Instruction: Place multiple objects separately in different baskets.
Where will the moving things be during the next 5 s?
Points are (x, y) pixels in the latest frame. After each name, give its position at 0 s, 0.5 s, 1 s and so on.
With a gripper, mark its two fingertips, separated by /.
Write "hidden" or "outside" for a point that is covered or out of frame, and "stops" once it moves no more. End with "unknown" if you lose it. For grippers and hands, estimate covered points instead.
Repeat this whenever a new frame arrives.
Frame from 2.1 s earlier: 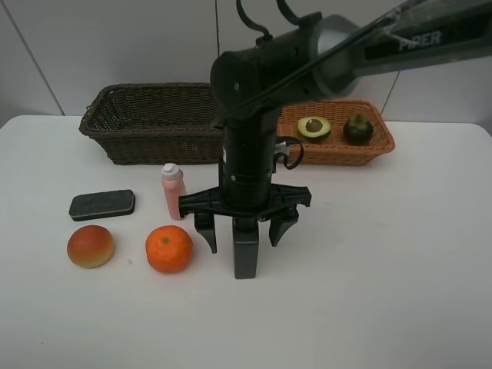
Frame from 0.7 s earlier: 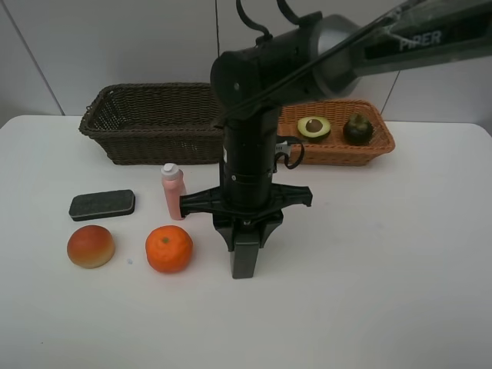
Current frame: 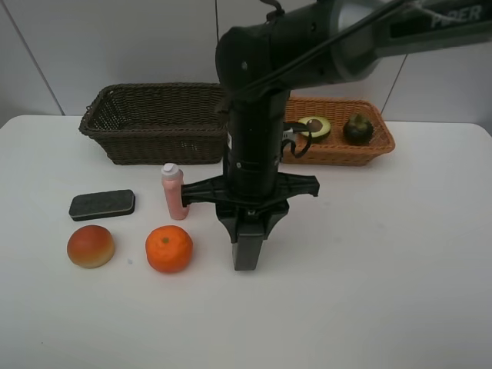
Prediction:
dark grey rectangular bottle: (249, 240) (255, 196) (228, 125) (194, 67) (190, 73) (186, 90) (190, 94) (189, 110) (188, 116) stops
right gripper: (233, 243)/(266, 239) (238, 199)/(275, 195) (213, 128)/(242, 127) (186, 72)/(206, 72) (182, 78)/(200, 78) (178, 93)/(195, 94) (181, 96)/(200, 97) (173, 97)/(211, 101) (171, 98)/(218, 102) (182, 86)/(234, 86) (201, 67)/(258, 68)

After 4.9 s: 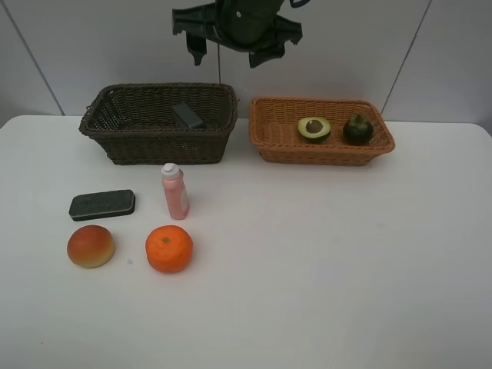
right gripper: (197, 65)/(252, 68) (223, 76)/(285, 73) (184, 88)/(253, 86) (149, 115)/(223, 110) (133, 144)/(210, 135) (128, 170)/(199, 159) (135, 208)/(201, 198) (133, 248)/(195, 234) (137, 260)/(194, 245) (139, 268)/(195, 253) (142, 270)/(194, 256)

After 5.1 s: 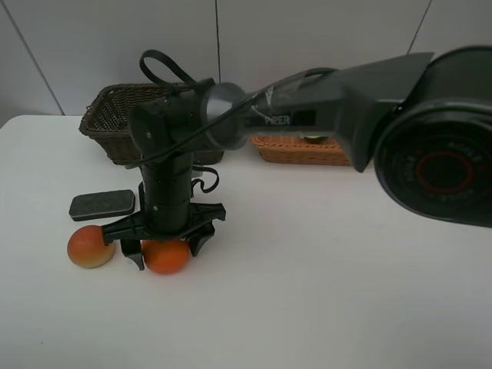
orange: (165, 251) (165, 250) (167, 243) (161, 193) (222, 107) (297, 61) (304, 68) (289, 107) (286, 118) (285, 123) (284, 128)
avocado half: (314, 128) (314, 128) (314, 128) (314, 128) (314, 128) (314, 128) (314, 128) (314, 128) (317, 128) (321, 128) (325, 128)
right gripper: (142, 270)/(194, 257) (143, 270)/(193, 257) (145, 264)/(196, 250) (134, 212)/(194, 202) (195, 123)/(252, 118) (273, 73)/(322, 74) (283, 77)/(326, 80) (271, 114)/(309, 116) (273, 112)/(313, 113) (278, 101)/(322, 101) (284, 89)/(332, 89)

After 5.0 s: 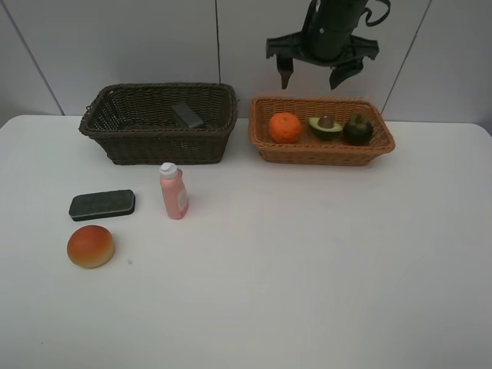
right gripper: (284, 89)/(332, 89) outside (433, 109)/(490, 115) (469, 234)/(490, 248) (485, 258)/(490, 269) outside outside outside outside outside outside

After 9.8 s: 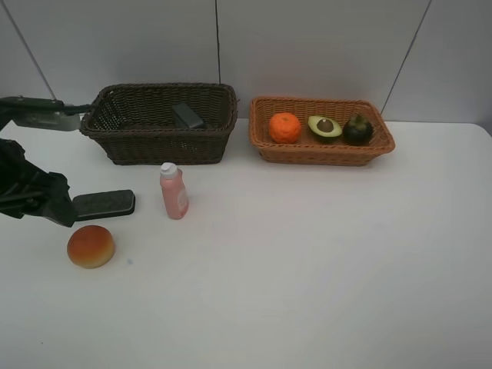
red-yellow peach: (91, 246) (91, 246) (91, 246) (91, 246) (90, 235) (88, 207) (87, 180) (135, 72) (225, 54) (244, 72) (263, 90)
left gripper: (74, 223)/(63, 197) (96, 242)/(84, 216) (100, 256)/(88, 227) (101, 260)/(90, 231) (100, 249)/(90, 221) (98, 221)/(87, 193) (95, 192)/(85, 165) (144, 85)/(131, 59) (233, 62)/(229, 40) (254, 77)/(246, 59) (274, 92)/(262, 78)

